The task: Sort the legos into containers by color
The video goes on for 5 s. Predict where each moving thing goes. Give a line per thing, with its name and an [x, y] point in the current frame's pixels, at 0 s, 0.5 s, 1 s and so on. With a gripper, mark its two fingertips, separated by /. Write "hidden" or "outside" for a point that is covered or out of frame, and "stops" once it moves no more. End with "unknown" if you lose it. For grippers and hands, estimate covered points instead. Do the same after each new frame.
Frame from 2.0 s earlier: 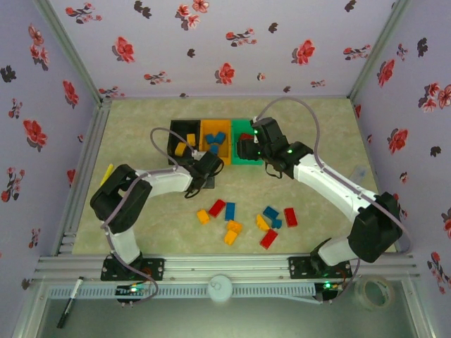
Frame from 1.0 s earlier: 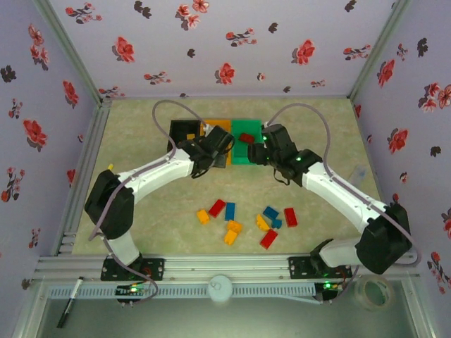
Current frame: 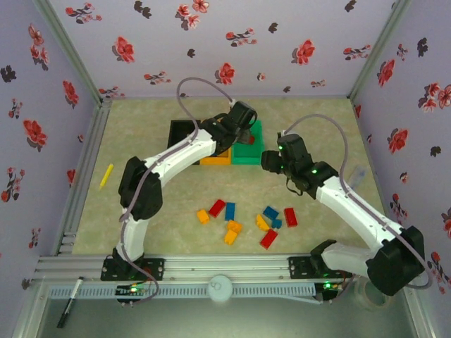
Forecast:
robot's left gripper: [236, 128]/[243, 130] [242, 129]/[252, 131] [226, 133]/[242, 137] [196, 152]/[213, 155] [178, 163]/[195, 165] [177, 164]/[193, 165] [175, 164]/[192, 165] [174, 164]/[191, 165] [173, 164]/[190, 164] [170, 169]/[186, 169] [168, 172]/[184, 172]
robot's right gripper: [267, 156]/[282, 157] [269, 157]/[284, 158] [269, 158]/[285, 159] [264, 164]/[279, 164] [238, 193]/[252, 191] [227, 211]/[241, 209] [223, 211]/[236, 210] [226, 211]/[237, 209] [232, 203]/[240, 201] [226, 175]/[233, 174] [216, 145]/[223, 144]

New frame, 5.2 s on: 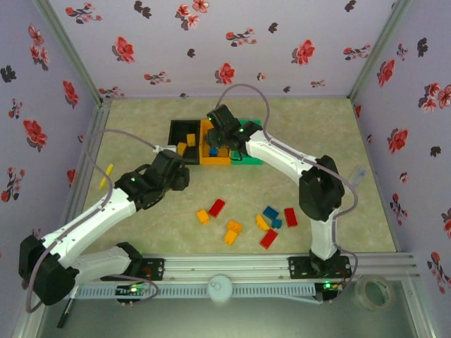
long red brick: [217, 207] [217, 207] [217, 207] [217, 207] [217, 207] [217, 207] [217, 207] [217, 206] [222, 188] [231, 159] [241, 138]
robot's left gripper: [167, 173]/[183, 173] [165, 176]/[182, 175] [170, 179]/[187, 178] [195, 192]/[210, 196] [210, 197]/[224, 203] [213, 201]/[225, 207] [214, 203]/[224, 207] [215, 204]/[222, 207] [222, 190]/[228, 193] [228, 153]/[234, 154] [239, 131]/[245, 132]
robot's right gripper: [214, 138]/[221, 137] [205, 128]/[218, 127] [219, 137]/[233, 136] [232, 140]/[249, 139] [240, 146]/[257, 145] [244, 147]/[260, 147] [245, 146]/[262, 146] [249, 147]/[265, 147] [258, 148]/[274, 149] [268, 149]/[285, 151] [271, 155]/[288, 157]

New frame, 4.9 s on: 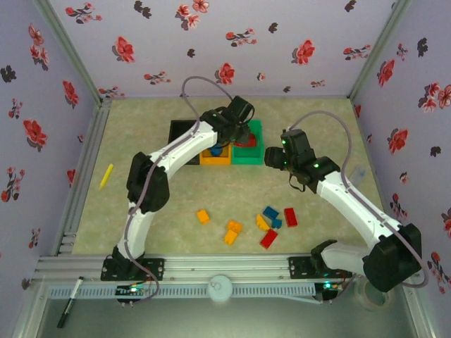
long red brick: [240, 139] [244, 134] [248, 146] [249, 150] stops
long red brick: [290, 217] [290, 217] [290, 217] [290, 217] [290, 217] [290, 217] [290, 217] [289, 214] [286, 199] hidden hidden
robot's left gripper: [237, 134]/[243, 135] [240, 127]/[247, 129] [230, 132]/[243, 135] [204, 150]/[218, 153] [188, 161]/[203, 164] [188, 162]/[203, 164] [188, 161]/[202, 163] [187, 161]/[201, 163] [185, 162]/[200, 163] [184, 164]/[198, 165] [183, 164]/[197, 166]
robot's right gripper: [271, 154]/[288, 156] [274, 156]/[291, 158] [275, 157]/[292, 159] [279, 178]/[295, 180] [279, 206]/[295, 208] [284, 213]/[299, 216] [285, 215]/[298, 218] [287, 214]/[295, 215] [278, 180]/[286, 181] [250, 137]/[257, 138] [241, 133]/[250, 134]

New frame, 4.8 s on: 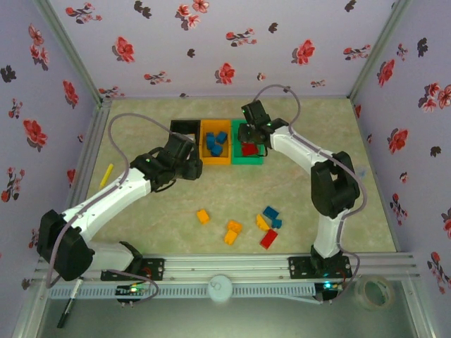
long red brick: [268, 239] [268, 239] [268, 239] [268, 239] hidden hidden hidden [268, 237] [266, 230] [263, 220] [259, 207]
medium blue brick: [271, 213] [271, 213] [271, 213] [271, 213] hidden hidden hidden hidden hidden hidden [275, 204]
robot's left gripper: [183, 164]/[197, 166] [183, 164]/[197, 166] [188, 167]/[202, 169] [204, 186]/[217, 191] [233, 213]/[245, 221] [253, 229]/[266, 238] [259, 238]/[273, 248] [263, 237]/[276, 246] [260, 234]/[269, 240] [259, 214]/[265, 218] [257, 197]/[263, 201]
robot's right gripper: [244, 134]/[251, 135] [237, 133]/[250, 134] [242, 136]/[255, 137] [253, 145]/[267, 146] [265, 147]/[278, 149] [268, 149]/[281, 151] [269, 150]/[283, 152] [273, 150]/[287, 153] [275, 150]/[289, 153] [278, 150]/[292, 154] [281, 149]/[295, 152]

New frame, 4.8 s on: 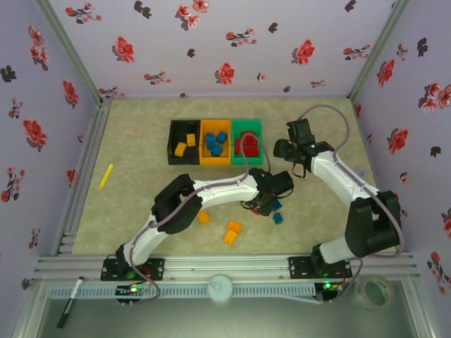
long red brick: [259, 207] hidden hidden hidden hidden [249, 134] [249, 134] [249, 134] [249, 134] hidden hidden
medium blue brick: [275, 204] [275, 204] [275, 204] [275, 204] [275, 204] [275, 204] [275, 204] [275, 204] [271, 199] [253, 178] [235, 156]
robot's left gripper: [256, 204]/[262, 208] [255, 172]/[262, 176] [242, 135]/[249, 137] [240, 126]/[247, 128] [234, 132]/[247, 135] [207, 145]/[222, 147] [199, 155]/[214, 157] [199, 155]/[214, 157] [199, 155]/[214, 157] [196, 157]/[211, 159] [193, 162]/[207, 164]
robot's right gripper: [280, 149]/[294, 153] [285, 150]/[299, 154] [288, 152]/[302, 156] [288, 153]/[302, 157] [285, 162]/[299, 166] [271, 193]/[285, 194] [268, 199]/[283, 200] [268, 202]/[282, 202] [270, 205]/[280, 205] [262, 181]/[269, 181] [232, 139]/[239, 139]

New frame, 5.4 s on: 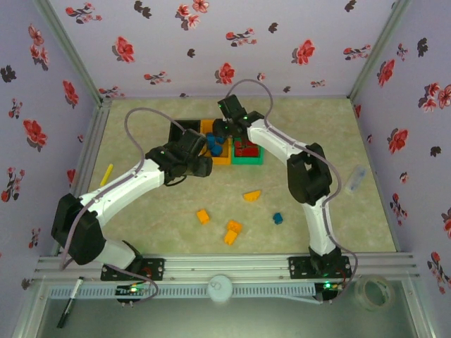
medium blue brick: [220, 139] [219, 143] [218, 147] stops
small blue brick: [278, 218] hidden hidden hidden hidden hidden hidden hidden hidden hidden [218, 135]
robot's left gripper: [192, 163]/[207, 165] [199, 169]/[214, 171] [241, 199]/[255, 205] [269, 217]/[284, 225] [270, 218]/[285, 226] [272, 214]/[283, 221] [272, 213]/[279, 218] [262, 194]/[270, 198] [228, 159]/[236, 162] [214, 130]/[222, 131] [207, 124]/[221, 127]
robot's right gripper: [217, 130]/[226, 130] [223, 132]/[237, 132] [257, 136]/[271, 138] [267, 141]/[281, 144] [268, 144]/[283, 146] [269, 145]/[284, 148] [270, 145]/[284, 147] [274, 144]/[288, 147] [279, 149]/[293, 152] [280, 152]/[294, 155] [280, 153]/[294, 156]

